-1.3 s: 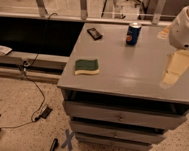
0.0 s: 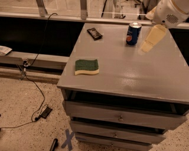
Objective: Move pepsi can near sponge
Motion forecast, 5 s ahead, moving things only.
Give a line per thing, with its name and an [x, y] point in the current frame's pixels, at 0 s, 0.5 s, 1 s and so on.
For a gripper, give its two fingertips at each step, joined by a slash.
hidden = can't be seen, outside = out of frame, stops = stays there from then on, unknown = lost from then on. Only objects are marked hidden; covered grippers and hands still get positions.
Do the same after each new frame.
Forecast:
robot gripper: [141, 53]/[147, 16] [136, 44]/[141, 19] [132, 36]/[135, 22] [129, 30]/[131, 24] [128, 29]/[131, 24] [124, 30]/[129, 24] [120, 28]/[126, 23] [119, 26]/[126, 22] [119, 28]/[126, 23] [121, 30]/[128, 25] [125, 28]/[129, 25]

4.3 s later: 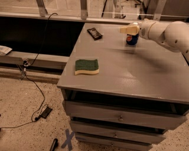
blue pepsi can: [133, 34] [133, 34] [132, 32] [129, 28] [126, 25] [124, 28] [121, 31] [115, 40] [108, 48] [104, 54] [104, 55]
robot gripper: [119, 30]/[127, 24] [124, 29]/[129, 25] [124, 26]/[127, 22] [121, 22]/[125, 18] [119, 19]/[122, 13] [116, 22]/[119, 17] [113, 26]/[116, 20] [106, 35]/[110, 28] [100, 44]/[103, 36] [95, 51]/[99, 41] [95, 53]/[99, 40]

